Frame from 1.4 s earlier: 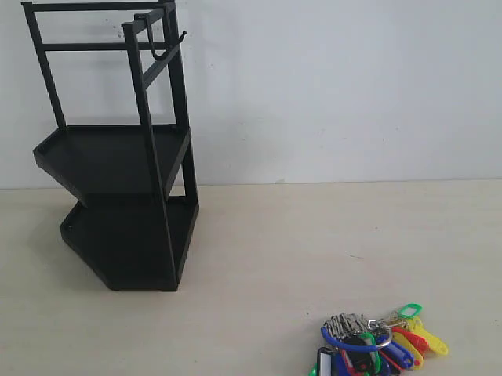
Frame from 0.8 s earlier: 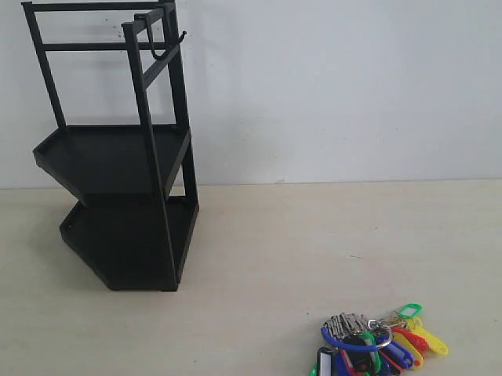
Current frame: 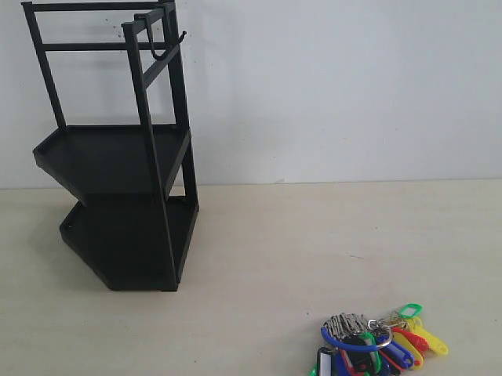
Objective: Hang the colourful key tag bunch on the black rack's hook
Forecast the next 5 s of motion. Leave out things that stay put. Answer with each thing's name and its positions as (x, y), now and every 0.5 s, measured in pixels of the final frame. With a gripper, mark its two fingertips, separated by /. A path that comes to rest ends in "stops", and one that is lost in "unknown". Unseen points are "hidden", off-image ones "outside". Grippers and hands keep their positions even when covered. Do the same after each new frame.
robot's right gripper: outside outside outside outside (423, 224)/(423, 224) (367, 267)/(367, 266) outside/(333, 330) (336, 370)/(331, 322) (344, 364)/(344, 319) (345, 362)/(344, 334) (344, 362)/(343, 334)

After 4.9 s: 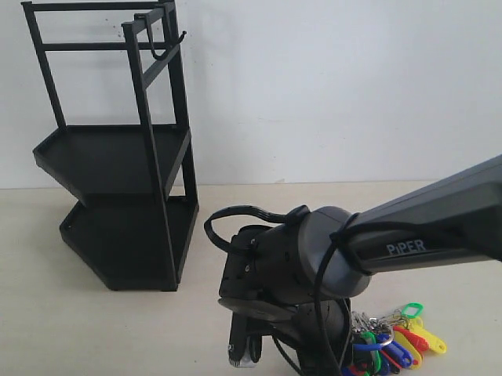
colourful key tag bunch: (376, 345) (368, 335) (360, 325) (351, 315) (291, 192) (312, 138) (333, 117) (324, 135) (318, 146) (296, 140) (287, 139)
robot's right gripper: (345, 362)/(344, 334) (341, 362)/(340, 334) (359, 359)/(359, 355) (348, 284)/(349, 282) (306, 138)/(309, 137) (323, 86)/(325, 86) (349, 69)/(351, 69) (338, 97)/(341, 97) (334, 93)/(336, 93) (337, 87)/(340, 87) (309, 81)/(312, 81)

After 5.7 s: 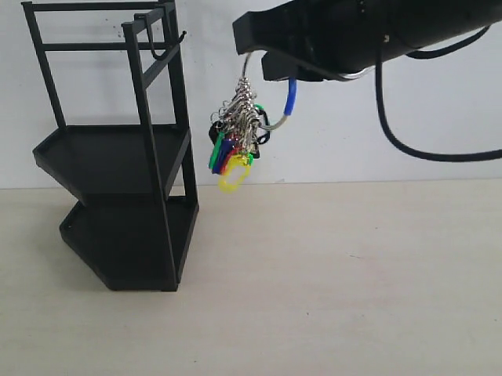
colourful key tag bunch: (245, 125) (223, 137) (211, 110) (199, 107) (185, 111) (177, 119) (171, 125) (169, 129) stops
robot's right gripper: (267, 70)/(269, 70) (231, 83)/(233, 83) (216, 52)/(218, 51) (184, 58)/(187, 58) (173, 40)/(175, 40) (151, 75)/(167, 69) (202, 5)/outside outside outside outside outside

